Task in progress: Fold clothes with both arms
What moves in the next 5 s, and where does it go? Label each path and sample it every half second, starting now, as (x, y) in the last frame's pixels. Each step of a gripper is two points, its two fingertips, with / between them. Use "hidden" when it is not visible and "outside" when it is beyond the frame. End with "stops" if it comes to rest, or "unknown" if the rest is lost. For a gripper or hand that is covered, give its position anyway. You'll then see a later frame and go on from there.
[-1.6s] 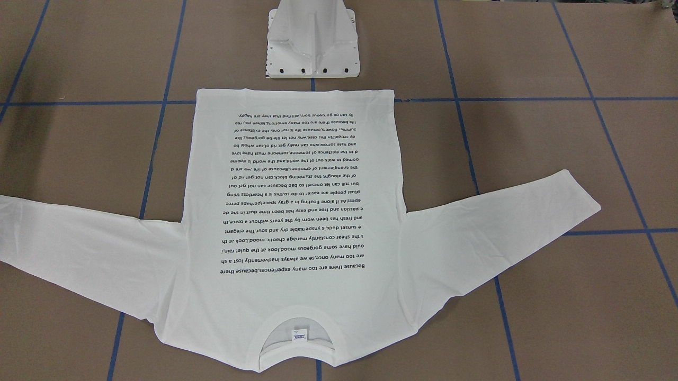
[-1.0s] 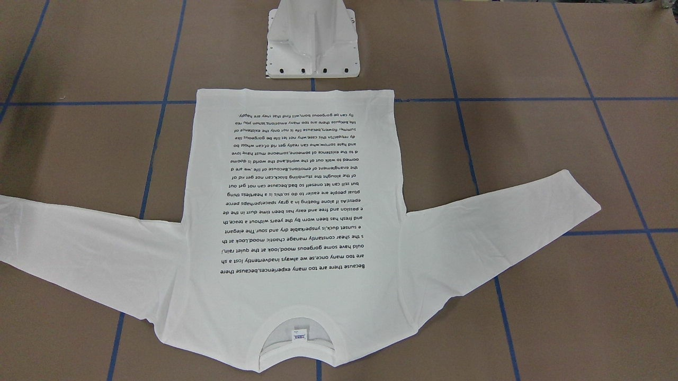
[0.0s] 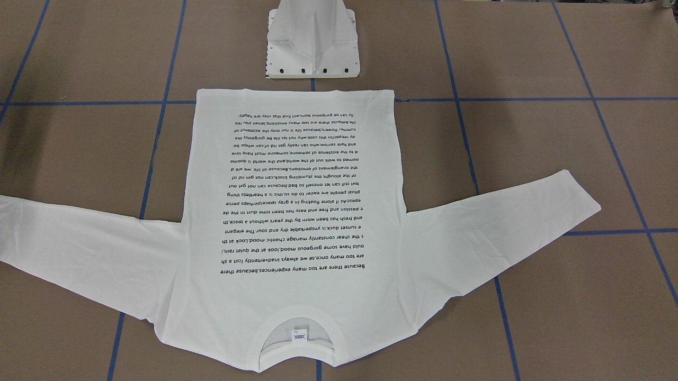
white long-sleeved shirt with black text: (296, 231) (296, 231) (296, 231) (296, 231) (296, 231) (296, 231) (296, 231) (300, 231) (307, 232) (314, 233) (320, 231)
robot's right gripper: outside outside outside outside outside outside outside (14, 215)/(13, 215) (100, 222)/(99, 222) (239, 230)/(238, 229) (347, 216)/(346, 215)

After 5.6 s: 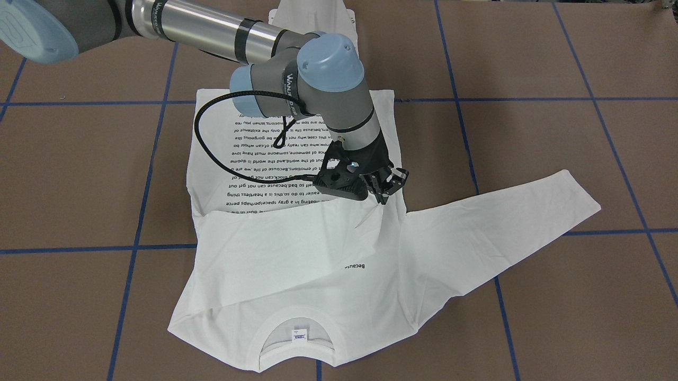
robot's left gripper: outside outside outside outside outside/(670, 143) (671, 182)/(637, 175) (625, 193)/(596, 190) (609, 203)/(585, 200) (608, 211)/(586, 209) (604, 213)/(586, 211) (595, 212)/(592, 212)
robot's right gripper: (384, 202)/(384, 201) (393, 204)/(392, 204) (400, 198)/(399, 198) (410, 195)/(398, 193) (420, 187)/(382, 182) (346, 190)/(309, 180) (306, 195)/(271, 183) (297, 197)/(263, 185) stops

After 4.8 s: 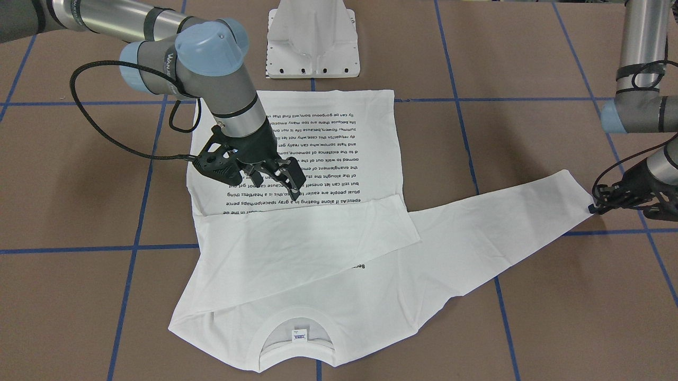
white long-sleeved shirt with black text: (326, 229) (326, 229) (323, 229) (313, 230) (307, 229) (302, 227) stops
robot's left gripper: (601, 213)/(588, 211) (590, 212)/(590, 212) (560, 210)/(559, 210) (458, 191)/(457, 191) (325, 194)/(325, 195) (240, 192)/(239, 192) (211, 183)/(210, 183) (209, 184)/(209, 184) (202, 177)/(202, 177) (191, 180)/(189, 180) (197, 177)/(166, 176)
robot's right gripper: (295, 198)/(262, 186) (295, 198)/(261, 186) (264, 207)/(230, 196) (196, 221)/(159, 210) (133, 222)/(94, 214) (102, 224)/(61, 217) (98, 225)/(56, 218) stops

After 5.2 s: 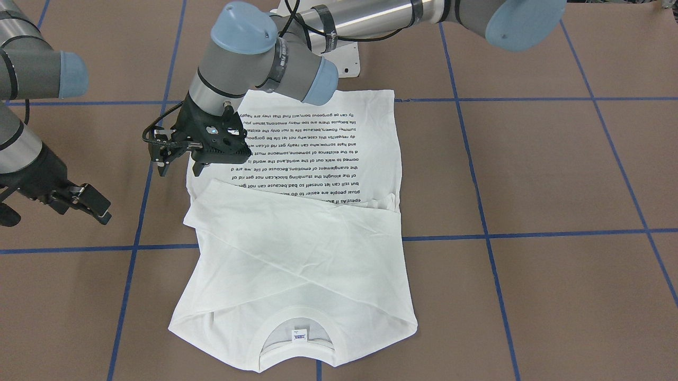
robot's left gripper: (194, 174)/(163, 174) (243, 170)/(214, 168) (320, 172)/(295, 168) (360, 182)/(336, 178) (366, 183)/(342, 179) (366, 183)/(342, 179) (366, 182)/(342, 179) (369, 181)/(345, 178) (393, 147)/(373, 147) (381, 112)/(362, 115) (401, 101)/(384, 106)
robot's right gripper: (106, 221)/(66, 212) (170, 175)/(139, 163) (212, 133)/(189, 118) (227, 105)/(209, 90) (210, 105)/(195, 89) (207, 102)/(192, 87) (204, 101)/(195, 91) (201, 96)/(201, 95) (201, 92)/(200, 92) stops

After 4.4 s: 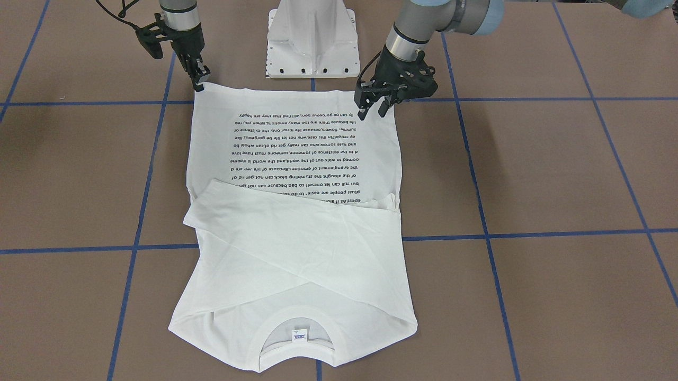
robot's left gripper: (380, 118)/(361, 120) (399, 103)/(382, 108) (399, 97)/(383, 103) (399, 95)/(383, 101) (400, 96)/(384, 102) (398, 93)/(382, 99) (396, 92)/(384, 97) (396, 93)/(384, 98) (393, 93)/(385, 96) (385, 84)/(384, 85) (380, 75)/(380, 75)

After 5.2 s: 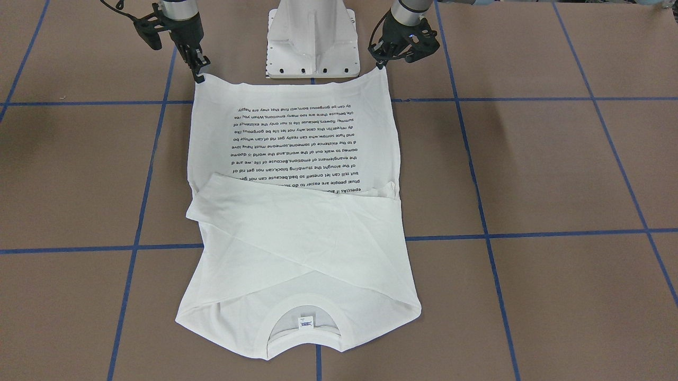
white long-sleeved shirt with black text: (300, 215) (300, 211) (301, 220) (302, 238) (303, 253) (301, 258) (301, 261) (300, 263) (300, 265) (303, 267) (309, 271)
robot's left gripper: (379, 68)/(379, 68) (379, 63)/(379, 63) (383, 99)/(383, 99) (401, 152)/(401, 152) (421, 209)/(421, 209) (426, 242)/(426, 242) (429, 276)/(429, 276) (433, 289)/(432, 289) (425, 292)/(424, 293) stops
robot's right gripper: (200, 81)/(200, 80) (195, 80)/(194, 80) (193, 108)/(192, 107) (180, 156)/(179, 155) (172, 196)/(171, 196) (166, 237)/(165, 236) (167, 282)/(166, 281) (173, 297)/(172, 296) (165, 304)/(164, 303) (163, 309)/(162, 308) (168, 313)/(167, 311)

